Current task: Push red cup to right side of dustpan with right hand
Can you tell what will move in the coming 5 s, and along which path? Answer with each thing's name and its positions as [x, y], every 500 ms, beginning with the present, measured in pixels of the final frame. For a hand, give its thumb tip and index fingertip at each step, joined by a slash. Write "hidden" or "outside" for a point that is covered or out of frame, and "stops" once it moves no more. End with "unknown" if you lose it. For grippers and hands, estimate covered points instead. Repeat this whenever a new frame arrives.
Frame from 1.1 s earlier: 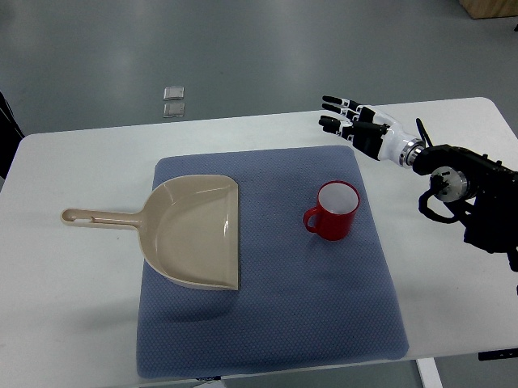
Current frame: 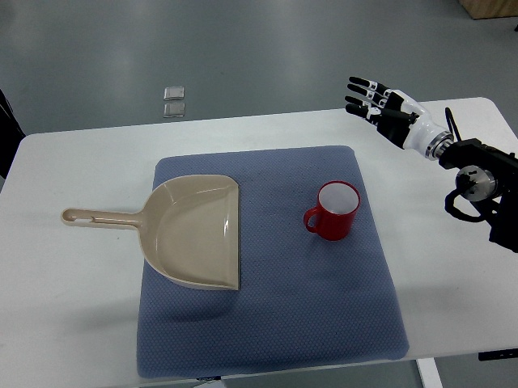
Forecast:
red cup: [334, 211] [334, 211] [334, 211] [334, 211] [334, 211] [334, 211] [334, 211] [333, 212] [327, 217] [317, 223] [304, 231]
right robot hand: [346, 109]/[350, 78] [376, 114]/[376, 79] [385, 183]/[369, 142] [385, 196]/[368, 156] [376, 209]/[359, 169] [359, 210]/[340, 169] [347, 220]/[329, 179] [333, 227]/[313, 185] [322, 233]/[304, 191] [311, 236]/[292, 194] [298, 248]/[278, 205]

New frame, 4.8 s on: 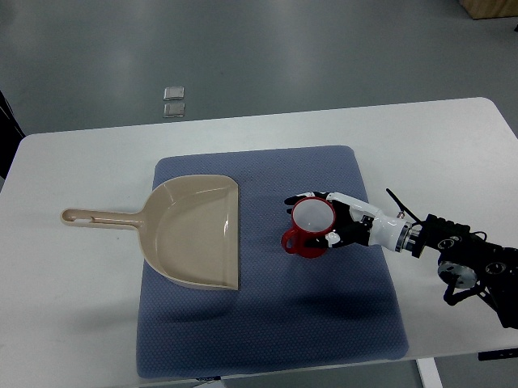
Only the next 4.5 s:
red cup: [310, 228] [295, 237] [280, 244] [270, 248] [265, 252] stops
right robot hand: [304, 243]/[285, 201] [288, 254]/[269, 210] [274, 261]/[253, 216] [263, 267]/[242, 220] [258, 270]/[235, 222] [257, 266]/[234, 218] [267, 255]/[243, 208] [277, 249]/[252, 202] [300, 195]/[280, 147] [317, 163]/[312, 127]

